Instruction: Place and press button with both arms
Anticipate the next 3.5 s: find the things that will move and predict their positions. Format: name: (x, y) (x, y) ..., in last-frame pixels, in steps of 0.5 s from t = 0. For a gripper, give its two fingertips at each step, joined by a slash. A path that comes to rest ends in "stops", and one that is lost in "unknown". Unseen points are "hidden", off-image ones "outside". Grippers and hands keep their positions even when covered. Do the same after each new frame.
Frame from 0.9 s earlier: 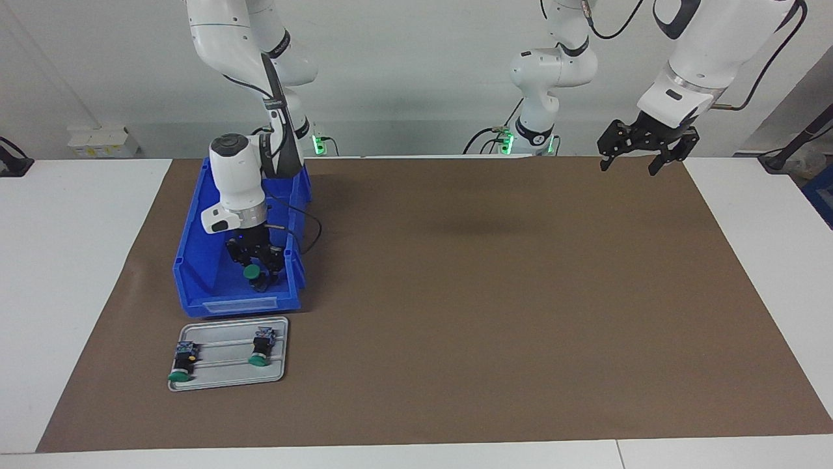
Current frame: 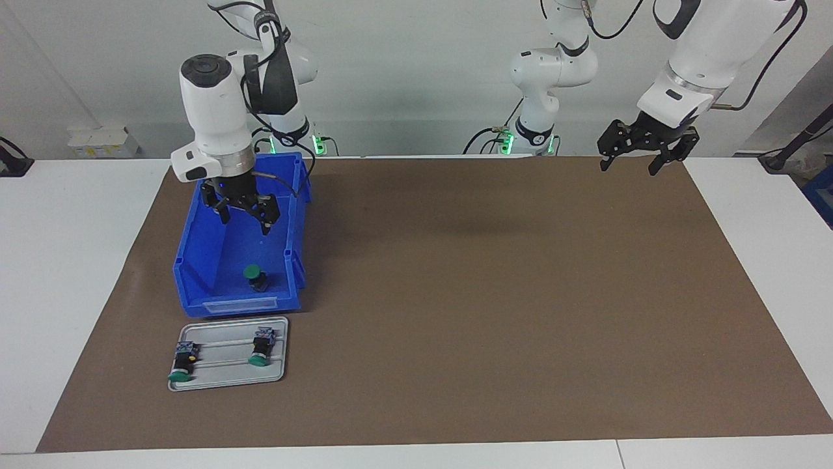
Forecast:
robot's right gripper: (229, 224)/(266, 234) (204, 188)/(247, 195) (169, 171)/(218, 175) (144, 163)/(195, 166) (158, 182)/(206, 185) (160, 187)/(207, 191) (166, 189)/(213, 192) (170, 172)/(219, 174)

